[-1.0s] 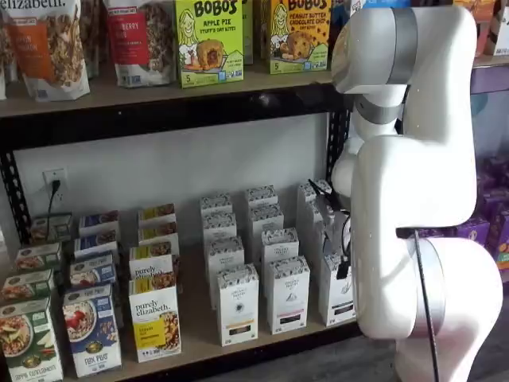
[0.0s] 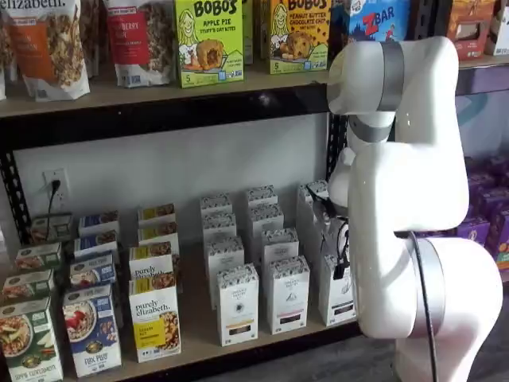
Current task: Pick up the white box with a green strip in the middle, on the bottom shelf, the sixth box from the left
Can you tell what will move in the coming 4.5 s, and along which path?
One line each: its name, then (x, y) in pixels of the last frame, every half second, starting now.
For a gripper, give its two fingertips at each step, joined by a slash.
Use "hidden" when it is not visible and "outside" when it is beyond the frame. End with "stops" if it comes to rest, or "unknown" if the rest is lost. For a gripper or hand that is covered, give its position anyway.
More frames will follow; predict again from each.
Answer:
robot gripper: (338, 279)/(332, 254) (340, 279)/(334, 256) (343, 281)/(336, 260) (342, 284)/(336, 265) (342, 284)/(336, 269) (341, 284)/(336, 270) (342, 285)/(336, 271) (343, 287)/(338, 272) (346, 284)/(341, 269) (348, 278)/(343, 263)

